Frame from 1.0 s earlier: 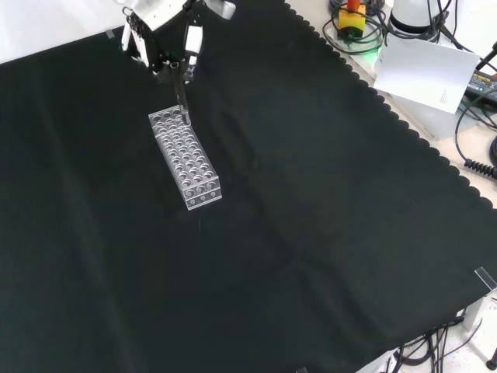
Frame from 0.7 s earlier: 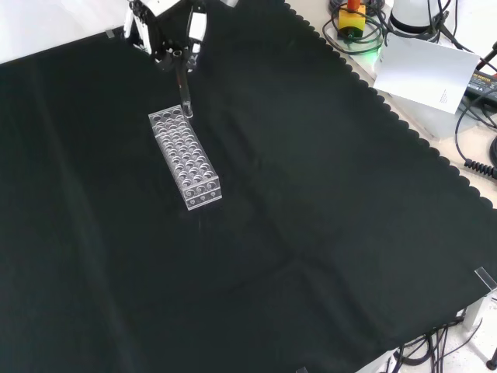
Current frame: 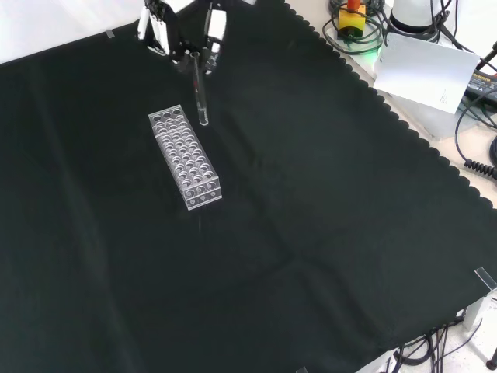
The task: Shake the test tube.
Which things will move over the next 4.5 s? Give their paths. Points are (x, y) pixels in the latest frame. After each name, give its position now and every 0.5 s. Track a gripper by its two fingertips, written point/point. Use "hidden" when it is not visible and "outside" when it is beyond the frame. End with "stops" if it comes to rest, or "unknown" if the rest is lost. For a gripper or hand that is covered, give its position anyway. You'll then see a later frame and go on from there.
clear glass test tube: (200, 89) (210, 97) (187, 74) (167, 45) (172, 59) (191, 89) (197, 94) (179, 72) (166, 50) (171, 59)
robot gripper: (189, 66)/(203, 64) (199, 74)/(213, 72) (176, 52)/(190, 50) (157, 26)/(170, 23) (161, 38)/(175, 36) (180, 67)/(194, 64) (186, 72)/(200, 70) (169, 51)/(183, 49) (155, 31)/(170, 28) (160, 39)/(174, 37)

